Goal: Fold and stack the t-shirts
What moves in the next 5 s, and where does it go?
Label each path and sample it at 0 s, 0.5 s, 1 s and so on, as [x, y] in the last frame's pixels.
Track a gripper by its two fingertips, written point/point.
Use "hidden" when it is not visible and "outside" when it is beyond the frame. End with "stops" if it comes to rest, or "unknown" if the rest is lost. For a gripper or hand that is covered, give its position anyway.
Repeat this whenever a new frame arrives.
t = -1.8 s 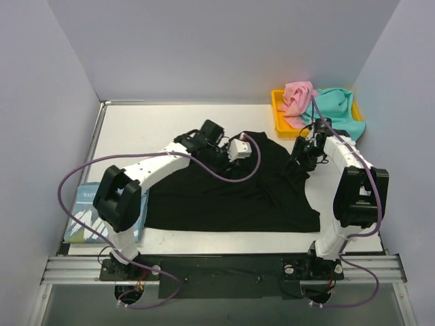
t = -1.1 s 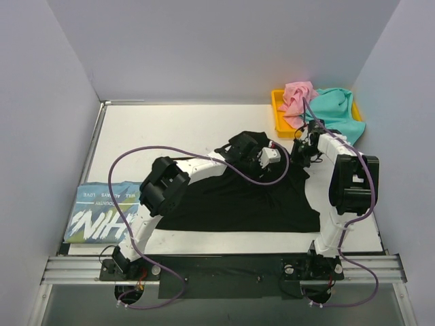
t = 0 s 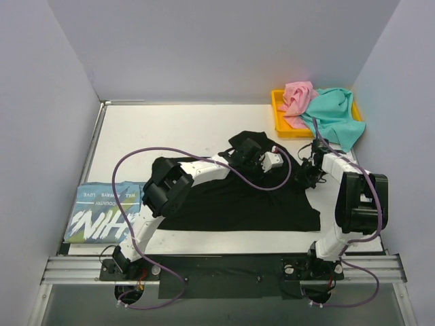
black t-shirt: [235, 190] [235, 190] [235, 190] [235, 190] [235, 190] [233, 191] [233, 198] stops
robot's left gripper: [261, 181]/[263, 184] [260, 175]/[263, 185] [207, 135]/[213, 145] [164, 145]/[171, 153] [163, 157]/[164, 166] [163, 167]/[163, 167] [159, 177]/[159, 177] [158, 187]/[158, 187] [163, 149]/[163, 149] [160, 179]/[160, 179] [162, 164]/[161, 177]
robot's right gripper: [294, 187]/[295, 188] [302, 178]/[304, 179] [271, 120]/[284, 121] [254, 136]/[265, 136] [254, 137]/[256, 137] [261, 131]/[263, 131] [292, 183]/[294, 184] [296, 201]/[298, 202] [300, 180]/[302, 181] [295, 206]/[297, 207] [294, 206]/[296, 207]

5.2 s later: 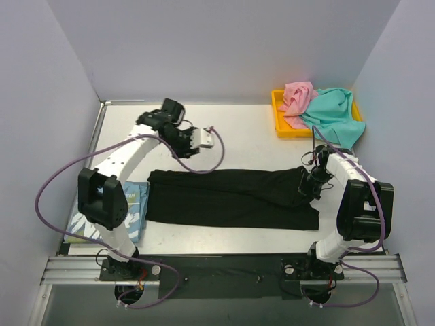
robot's left gripper: [191, 150]/[191, 158] [260, 179]/[264, 185] [269, 187]/[269, 187] [265, 182]/[265, 182] [261, 183]/[261, 183] [259, 184]/[259, 184] [258, 185]/[258, 185] [257, 184]/[257, 184] [255, 182]/[255, 182] [254, 180]/[254, 180] [250, 175]/[256, 181]
robot's right gripper: [294, 204]/[296, 205] [293, 204]/[295, 205] [293, 204]/[295, 206] [291, 208]/[293, 209] [293, 203]/[295, 204] [291, 200]/[300, 205] [287, 198]/[291, 202] [290, 193]/[292, 194] [294, 187]/[296, 188] [294, 190]/[296, 191] [302, 177]/[311, 181]

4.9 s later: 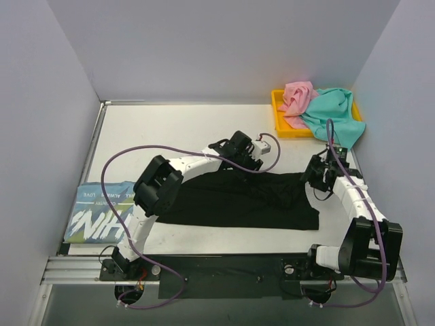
robot's left gripper: [250, 176]/[255, 182] [263, 178]/[263, 178] [261, 180]/[261, 180] [262, 171]/[262, 171] [259, 188]/[259, 188] [257, 185]/[258, 186] [196, 149]/[197, 150] [166, 175]/[168, 178] [165, 184]/[165, 184] [169, 162]/[169, 162] [167, 167]/[167, 167]
robot's right gripper: [300, 179]/[310, 184] [282, 186]/[284, 187] [289, 199]/[291, 201] [291, 184]/[293, 185] [289, 190]/[291, 191] [295, 183]/[297, 184] [291, 177]/[293, 178] [290, 190]/[292, 191] [290, 191]/[292, 192] [290, 197]/[292, 198] [291, 200]/[293, 201]

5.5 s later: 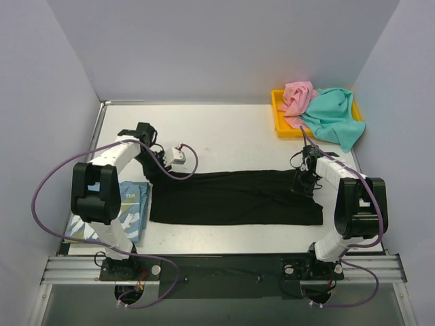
black t-shirt: [233, 198] [233, 197] [233, 197] [229, 190] [226, 191] [226, 192] [217, 193] [217, 192] [223, 181] [227, 175] [228, 175]
robot's left gripper: [160, 180]/[160, 182] [168, 159]/[171, 165] [171, 173]/[171, 173] [167, 191]/[167, 191] [157, 189]/[159, 193] [156, 183]/[160, 190] [157, 214]/[158, 215] [163, 224]/[164, 226] [166, 215]/[168, 221] [170, 209]/[174, 216] [167, 201]/[167, 210]
robot's right gripper: [291, 200]/[293, 201] [293, 195]/[295, 196] [293, 186]/[295, 186] [268, 152]/[270, 152] [286, 153]/[293, 153] [298, 174]/[307, 177] [283, 155]/[285, 155] [268, 138]/[270, 138] [262, 119]/[264, 120] [260, 110]/[265, 112] [258, 96]/[275, 102]

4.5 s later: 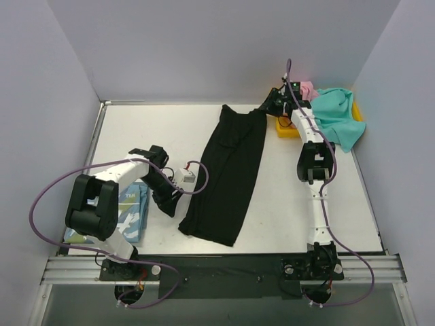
black t-shirt: [228, 175] [228, 175] [228, 175] [228, 175] [242, 178] stops
robot's left gripper: [171, 209]/[174, 216] [166, 201]/[167, 211] [179, 226]/[174, 237] [181, 225]/[177, 236] [209, 229]/[200, 244] [225, 232]/[217, 243] [208, 216]/[205, 226] [203, 222]/[200, 235] [221, 228]/[214, 242] [230, 230]/[225, 239] [230, 237]/[228, 241]
robot's right gripper: [259, 109]/[265, 112] [259, 95]/[277, 102] [241, 209]/[259, 212] [232, 228]/[234, 229] [266, 226]/[271, 229] [266, 232]/[277, 235] [223, 220]/[235, 218] [227, 229]/[232, 228] [240, 228]/[242, 228] [235, 228]/[236, 228] [235, 229]/[237, 229]

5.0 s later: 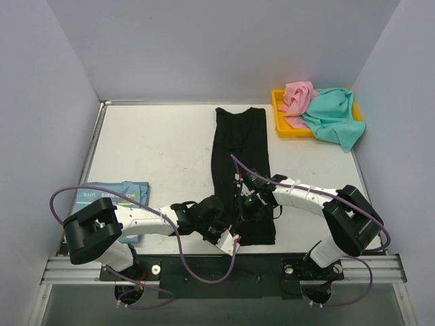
black t-shirt: [242, 178] [242, 178] [242, 178] [242, 178] [242, 178] [241, 179] [241, 177] [241, 168] [243, 152] [243, 147] [243, 147]
robot's left gripper: [230, 237]/[227, 242] [223, 239]/[223, 239] [213, 241]/[213, 241] [209, 233]/[207, 236] [235, 234]/[227, 244] [222, 241]/[215, 249] [219, 234]/[213, 241] [220, 216]/[220, 216] [226, 154]/[226, 154] [223, 136]/[223, 136] [214, 130]/[222, 140]
robot's right gripper: [235, 229]/[237, 229] [236, 230]/[238, 230] [234, 232]/[241, 231] [244, 220]/[255, 221] [262, 224]/[273, 227] [268, 226]/[279, 230] [263, 238]/[268, 240] [264, 217]/[266, 218] [265, 155]/[267, 156] [262, 138]/[264, 139] [261, 135]/[268, 139]

